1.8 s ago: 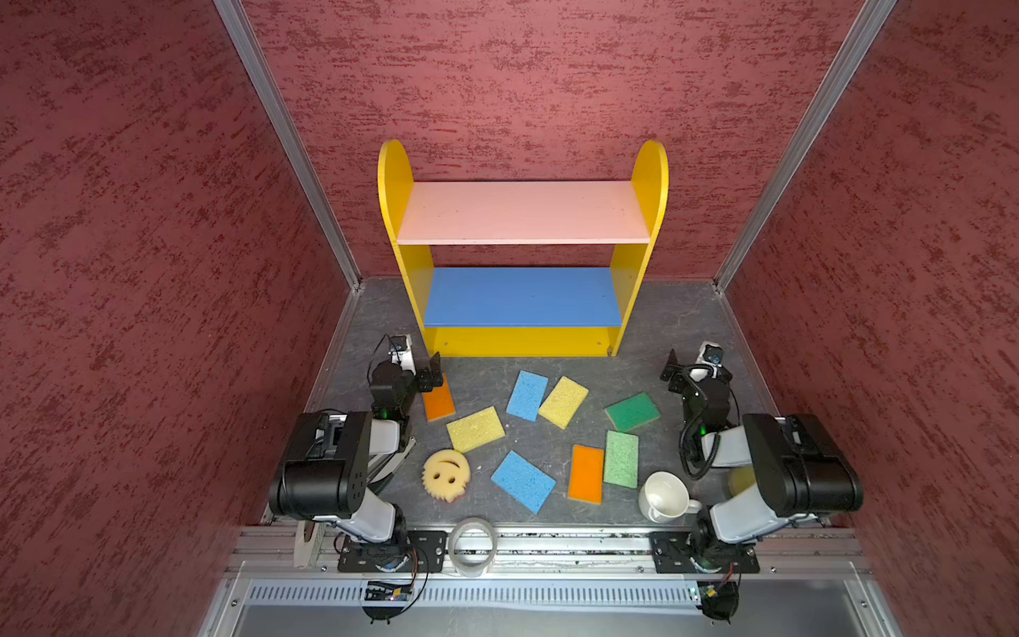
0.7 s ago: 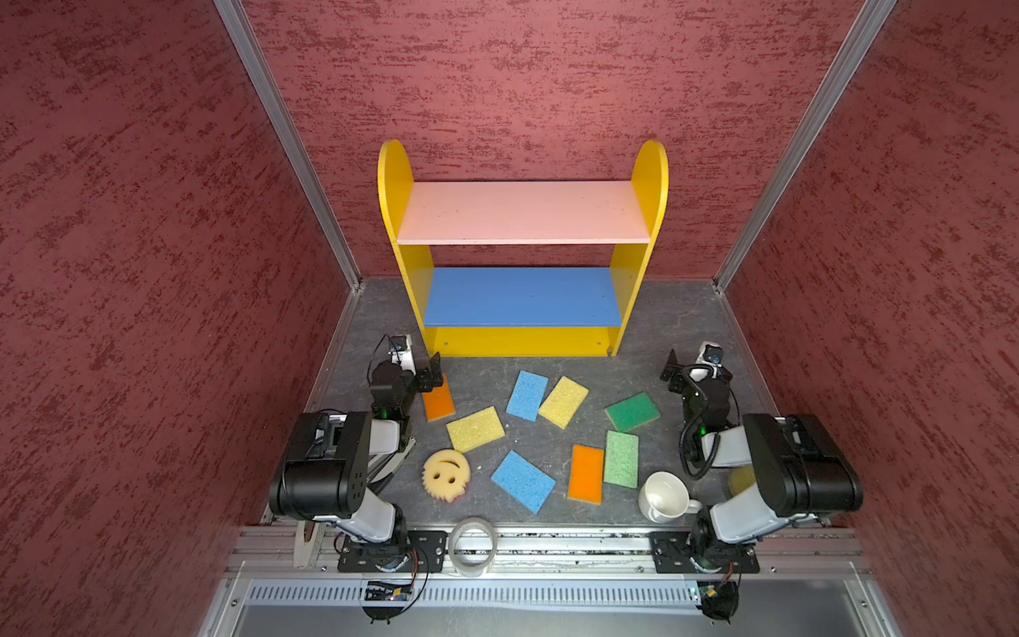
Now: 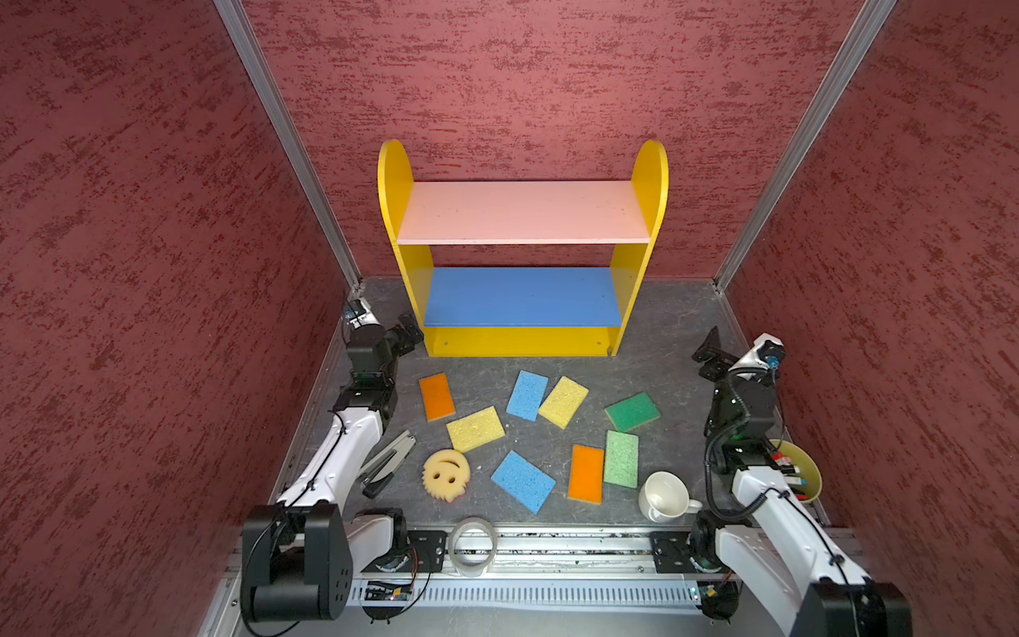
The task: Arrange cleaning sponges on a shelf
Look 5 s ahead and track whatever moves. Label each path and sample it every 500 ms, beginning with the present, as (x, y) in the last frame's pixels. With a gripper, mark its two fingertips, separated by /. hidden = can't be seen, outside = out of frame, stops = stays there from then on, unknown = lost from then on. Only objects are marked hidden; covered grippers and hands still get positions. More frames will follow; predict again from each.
robot's left gripper: (373, 330)/(409, 313) (369, 355)/(389, 326) (412, 376)/(436, 349) (462, 391)/(494, 371) (494, 400)/(527, 385) (515, 397)/(545, 383) (518, 396)/(549, 382) (516, 399)/(547, 385) (517, 404)/(549, 389) (530, 400)/(549, 383) (543, 387)/(552, 377)
robot's right gripper: (714, 329)/(755, 348) (684, 322)/(722, 339) (621, 357)/(644, 360) (593, 370)/(612, 371) (582, 387)/(598, 389) (577, 398)/(591, 401) (574, 399)/(584, 402) (572, 396)/(575, 397) (570, 393)/(571, 394) (569, 382)/(569, 382) (568, 380)/(568, 381)

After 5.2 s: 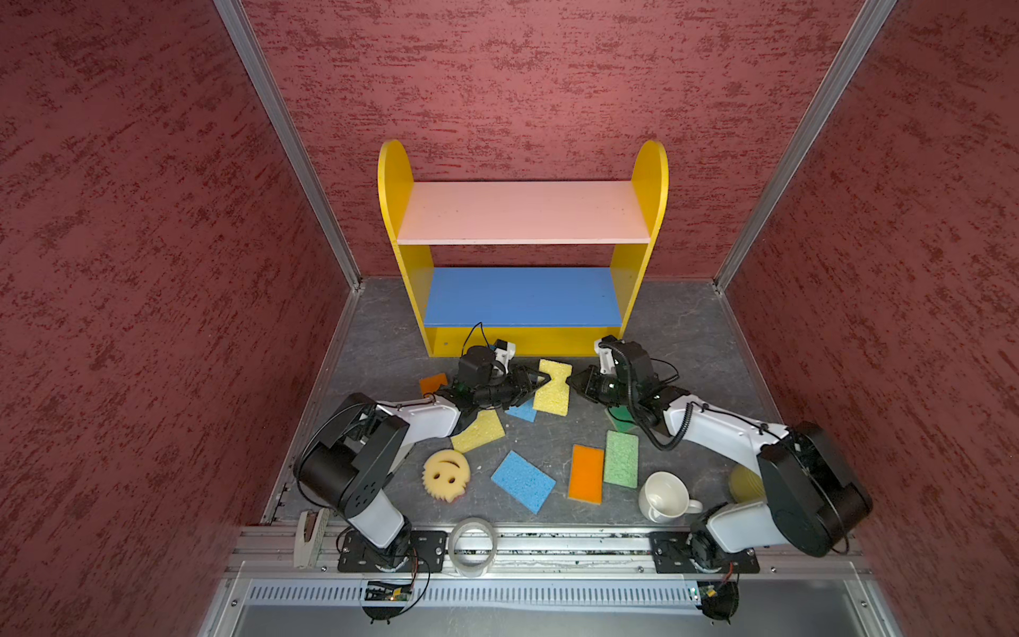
yellow rectangular sponge: (553, 387) (553, 385) (542, 358) (535, 329) (536, 319) (526, 332) (528, 363) (518, 370) (501, 360) (488, 353) (489, 356)
robot's left gripper: (543, 386)/(550, 379) (545, 382)/(548, 380) (535, 352)/(537, 349) (527, 330)/(530, 327) (533, 319)/(536, 317) (509, 315)/(512, 312) (523, 350)/(526, 348) (503, 373)/(505, 371) (481, 360)/(483, 357) (480, 352)/(482, 348) (476, 353)/(483, 343)
robot's right gripper: (567, 380)/(568, 381) (563, 366)/(573, 373) (570, 370)/(580, 378) (570, 362)/(581, 369) (577, 354)/(588, 360) (578, 359)/(590, 365) (579, 364)/(592, 370) (583, 365)/(595, 371) (580, 369)/(593, 375) stops

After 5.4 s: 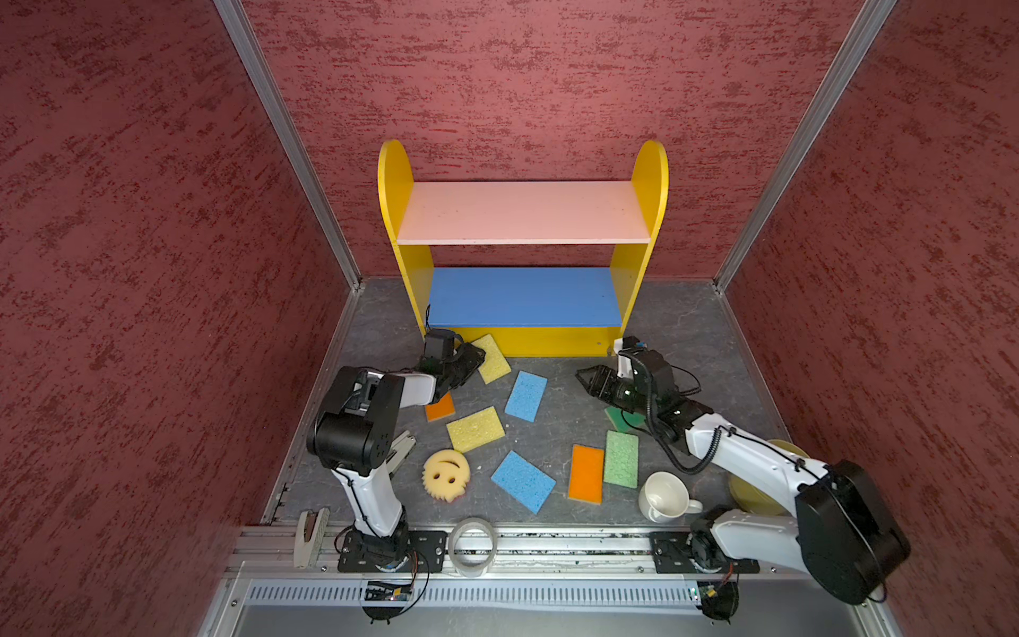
robot's left gripper: (473, 365)/(485, 353) (488, 374)/(498, 367) (495, 390)/(499, 388) (488, 377)/(492, 375) (485, 370)/(488, 369) (478, 363)/(482, 362) (483, 354)/(487, 353) (451, 368)/(481, 353) (462, 375)/(462, 375) (478, 367)/(478, 367) (480, 355)/(480, 355)

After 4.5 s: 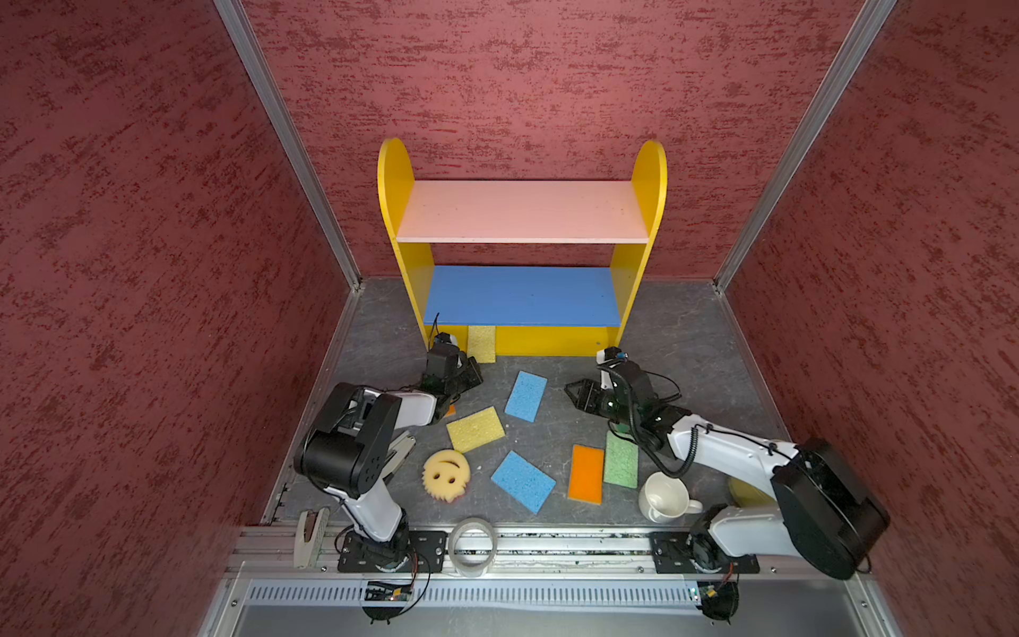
robot's left gripper: (478, 367)/(478, 367) (480, 355)/(480, 355) (482, 354)/(482, 354) (485, 358)/(485, 358) (483, 363)/(483, 363) (484, 358)/(484, 358) (483, 355)/(483, 355) (477, 352)/(478, 352) (484, 352)/(484, 352) stops

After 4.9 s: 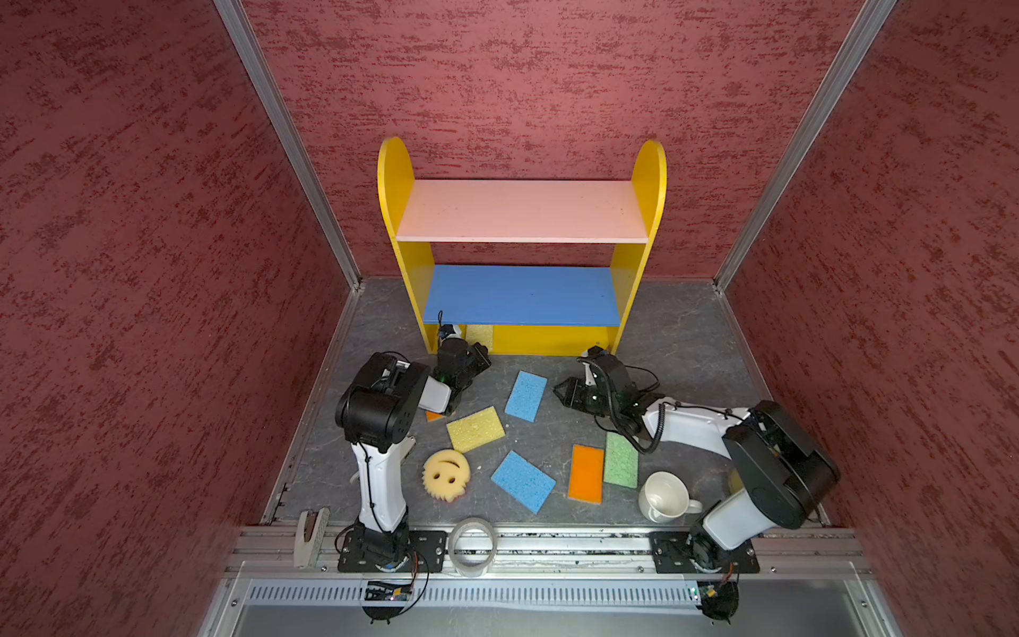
robot's left gripper: (486, 349)/(486, 349) (487, 353)/(487, 353) (472, 354)/(483, 349) (435, 393)/(470, 375) (457, 409)/(491, 399) (479, 404)/(500, 399) (502, 402)/(520, 398) (506, 402)/(524, 399) (508, 403)/(526, 400) (513, 400)/(526, 398) (514, 396)/(528, 395)
robot's right gripper: (554, 390)/(567, 394) (555, 392)/(568, 396) (557, 393)/(573, 397) (547, 406)/(573, 403) (540, 412)/(576, 409) (559, 407)/(566, 407) stops

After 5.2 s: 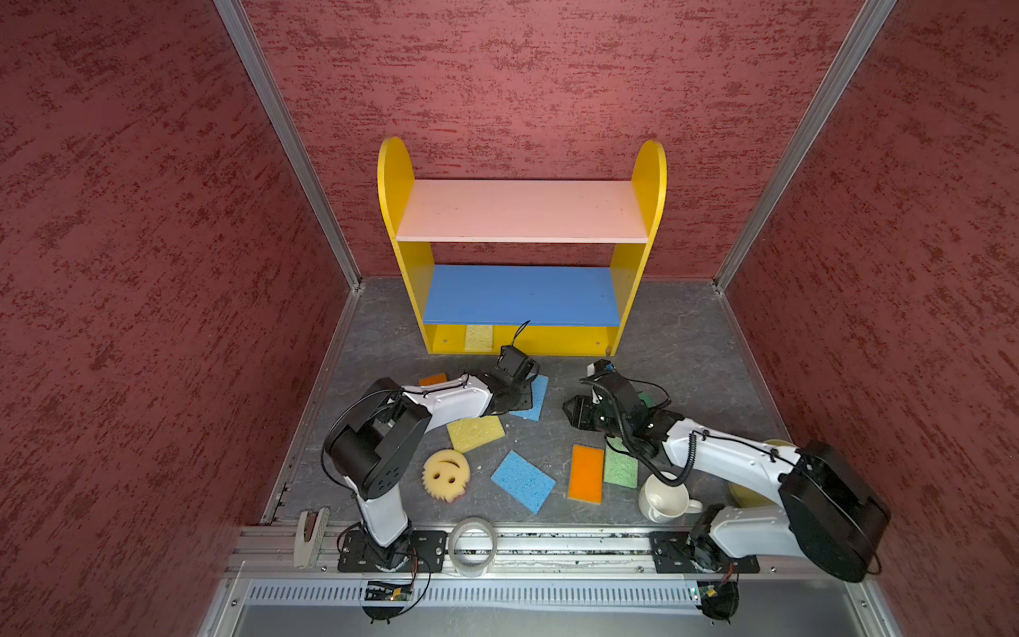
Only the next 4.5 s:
robot's left gripper: (514, 398)/(526, 397) (515, 400)/(525, 399) (522, 398)/(522, 398) (515, 391)/(528, 389) (511, 396)/(529, 392) (518, 393)/(531, 389) (528, 393)/(534, 391) (526, 393)/(529, 393) (524, 372)/(527, 371) (534, 350)/(539, 349)
robot's right gripper: (564, 406)/(578, 408) (565, 406)/(579, 408) (566, 405)/(581, 407) (564, 407)/(579, 410) (555, 416)/(572, 419) (549, 412)/(561, 415) (542, 406)/(553, 410) (545, 406)/(556, 410) (569, 391)/(581, 395) (574, 396)/(586, 400)

